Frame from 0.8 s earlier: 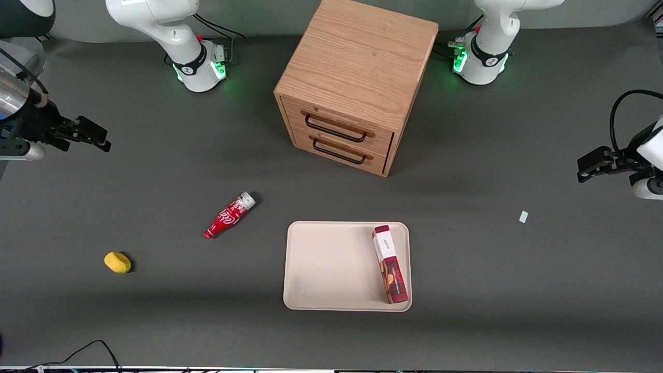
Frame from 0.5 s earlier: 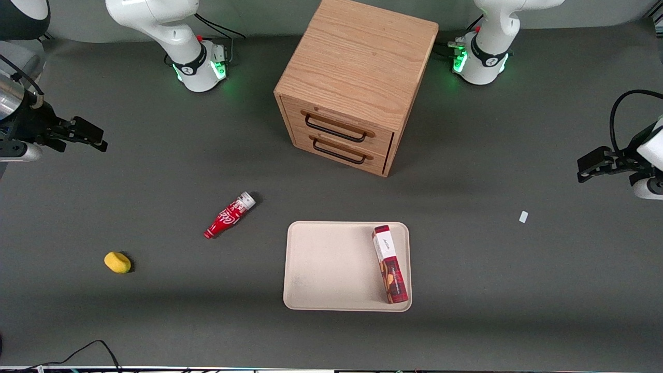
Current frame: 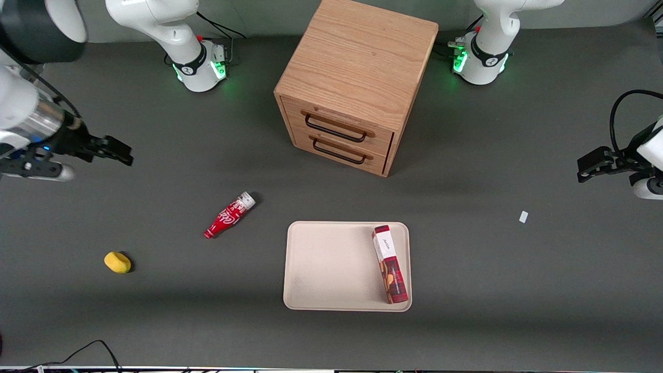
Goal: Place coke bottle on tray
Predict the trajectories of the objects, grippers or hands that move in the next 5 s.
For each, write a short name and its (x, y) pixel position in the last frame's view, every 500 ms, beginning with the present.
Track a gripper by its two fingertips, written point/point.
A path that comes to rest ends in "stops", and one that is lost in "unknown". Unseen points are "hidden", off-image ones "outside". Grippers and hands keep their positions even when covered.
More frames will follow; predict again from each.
red coke bottle: (231, 214) (231, 214) (231, 214) (231, 214) (230, 215) (221, 225) (242, 241) (275, 258) (300, 269) (308, 267) (312, 267)
gripper: (98, 161)/(134, 164) (183, 187)/(208, 202) (221, 201)/(239, 218) (226, 204)/(243, 220) (231, 209)/(241, 218) (223, 217)/(234, 227) (206, 239)/(223, 245) (263, 265)/(282, 265) (297, 262)/(314, 260) (301, 262)/(317, 260) (291, 267)/(318, 264)

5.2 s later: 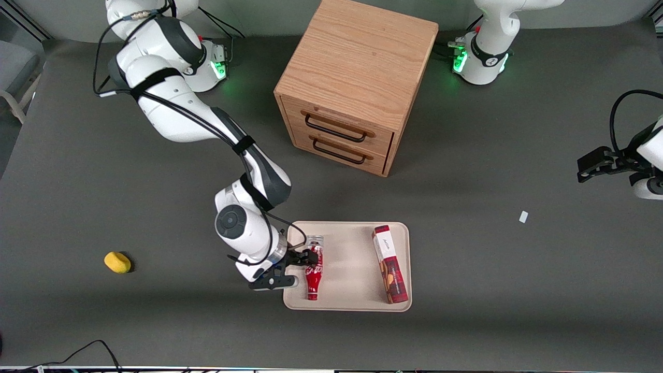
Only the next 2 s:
red coke bottle: (314, 267) (320, 266) (325, 266) stops
gripper: (286, 269)/(313, 266) (200, 256)/(233, 256) (121, 234)/(157, 236) (87, 182)/(125, 184) unknown

